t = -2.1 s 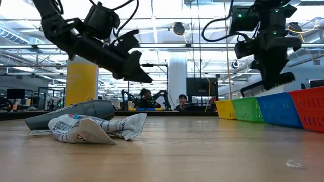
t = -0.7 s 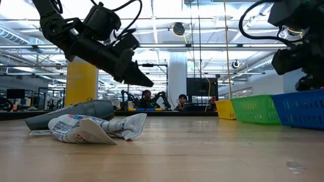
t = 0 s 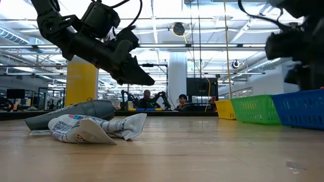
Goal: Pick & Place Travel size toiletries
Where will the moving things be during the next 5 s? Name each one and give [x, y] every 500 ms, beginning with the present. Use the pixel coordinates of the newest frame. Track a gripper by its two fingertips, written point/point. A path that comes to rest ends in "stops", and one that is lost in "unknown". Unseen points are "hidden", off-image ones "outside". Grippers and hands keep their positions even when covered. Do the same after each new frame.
gray tube: [73, 115] [73, 115] [73, 115] [73, 115] [73, 115] [73, 115] [73, 115] [73, 115] [96, 114] [101, 114] [104, 115]
blue basket: [304, 109] [304, 109] [289, 110] stops
green basket: [260, 109] [260, 109] [245, 109] stops
robot's left gripper: [154, 84]/[155, 83] [154, 85]/[154, 84] [153, 86]/[154, 86] [139, 76]/[139, 75] [91, 77]/[91, 77] [71, 87]/[70, 88] [17, 102]/[15, 102] [64, 105]/[63, 105] [103, 107]/[103, 107] [85, 96]/[84, 96] [64, 120]/[63, 120]
robot's right gripper: [313, 105]/[304, 112] [293, 109]/[288, 111] [261, 113]/[260, 113] [215, 59]/[215, 59] [178, 31]/[178, 31] [138, 57]/[138, 60] [129, 62]/[135, 69] [120, 94]/[125, 97] [124, 103]/[128, 103] [121, 105]/[126, 107] [101, 124]/[109, 122]

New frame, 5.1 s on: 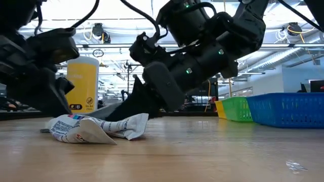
gray tube: [105, 115] [174, 55] [255, 8] hidden hidden hidden hidden hidden hidden hidden hidden
robot's left gripper: [70, 121]/[69, 121] [83, 102]/[83, 102] [102, 83]/[102, 83] [112, 72]/[112, 72] [112, 72]/[112, 72] [113, 72]/[112, 72] [112, 73]/[112, 73] [110, 73]/[110, 72] [110, 73]/[110, 72] [81, 87]/[80, 86] [41, 125]/[39, 125]
robot's right gripper: [104, 127]/[110, 124] [135, 73]/[138, 76] outside/[285, 21] outside outside outside outside outside [265, 1]/[241, 35] [148, 69]/[148, 79] [132, 121]/[136, 118]

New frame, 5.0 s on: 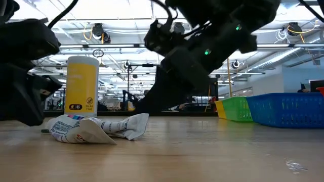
white and purple toothpaste tube: [116, 127] [130, 127] stops
wrapped dark toothbrush: [81, 131] [136, 128] [136, 128] [136, 128] [136, 128] [136, 128] [136, 128] [170, 97] [221, 93] [273, 90] hidden
robot's left gripper: [41, 125]/[39, 125] [87, 126]/[86, 126] [104, 118]/[104, 118] [105, 117]/[105, 117] [110, 116]/[110, 116] [108, 133]/[108, 133] [113, 108]/[113, 107] [99, 92]/[99, 92] stops
robot's right gripper: [132, 121]/[136, 118] [154, 132]/[158, 123] [168, 105]/[170, 100] [186, 131]/[185, 128] [172, 132]/[171, 129] [171, 139]/[170, 136] [174, 139]/[173, 136] [185, 96]/[183, 98] [293, 52]/[289, 59] [322, 73]/[319, 77] [317, 90]/[315, 93]

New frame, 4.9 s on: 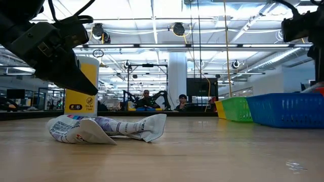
thin flat toiletry packet: hidden hidden hidden hidden hidden hidden [116, 110] [144, 90] [194, 88] [248, 90] [302, 93]
robot's left gripper: [98, 94]/[98, 93] [98, 94]/[98, 93] [103, 91]/[103, 90] [68, 104]/[67, 104] [76, 116]/[76, 116] [87, 97]/[87, 97] [80, 93]/[80, 93] [77, 94]/[77, 94] [77, 94]/[77, 94] [80, 90]/[80, 90] [80, 90]/[81, 90]
robot's right gripper: [320, 89]/[317, 91] [275, 64]/[273, 74] [178, 14]/[174, 27] [131, 87]/[134, 89] [119, 130]/[123, 128] [129, 137]/[130, 136] [131, 110]/[131, 110] [155, 90]/[155, 90] [275, 50]/[275, 50] [304, 68]/[304, 68] [305, 99]/[302, 98]

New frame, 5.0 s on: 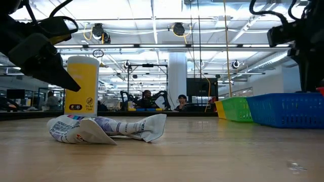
white and purple toothpaste tube: [130, 127] [130, 127] [130, 127] [136, 120] [165, 82] [222, 57] [255, 92] hidden hidden hidden hidden
white toothpaste tube with barcode: [79, 130] [79, 130] [79, 130] [79, 130] [78, 130] [77, 130] [77, 130] [77, 130] [77, 130] [78, 130] [104, 119]
robot's left gripper: [80, 90]/[81, 90] [87, 81]/[87, 81] [87, 81]/[87, 81] [87, 82]/[87, 81] [97, 76]/[97, 76] [113, 69]/[113, 69] [116, 71]/[116, 71] [124, 75]/[124, 75] [105, 65]/[90, 57] [87, 108]/[55, 99] [91, 127]/[81, 125]
robot's right gripper: [305, 99]/[302, 98] [267, 56]/[263, 66] [173, 4]/[166, 17] [140, 138]/[137, 129] [152, 119]/[152, 119] [230, 60]/[230, 60] [262, 94]/[262, 94] [259, 108]/[258, 108] [238, 86]/[238, 89] [200, 57]/[198, 63] [199, 66]/[195, 68]

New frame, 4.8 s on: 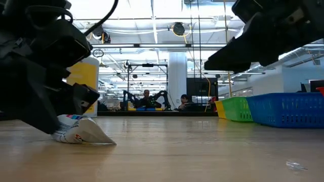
white toothpaste tube with barcode: [79, 130] [152, 95] [161, 90] [163, 86] [209, 67] [249, 89] hidden hidden hidden hidden hidden
robot's left gripper: [77, 139]/[51, 136] [140, 101]/[139, 97] [149, 95]/[149, 91] [155, 91]/[155, 86] [152, 60]/[146, 38] [148, 59]/[141, 43] [148, 57]/[143, 41] [116, 31]/[114, 26] [89, 15]/[88, 13] [83, 41]/[83, 40] [71, 51]/[71, 51]
robot's right gripper: [207, 70]/[202, 75] [184, 59]/[180, 58] [175, 106]/[172, 96] [169, 102]/[169, 98] [230, 67]/[230, 67] [258, 91]/[258, 91] [254, 103]/[253, 103] [220, 67]/[219, 69] [238, 49]/[238, 49] [261, 54]/[261, 54] [261, 57]/[261, 58]

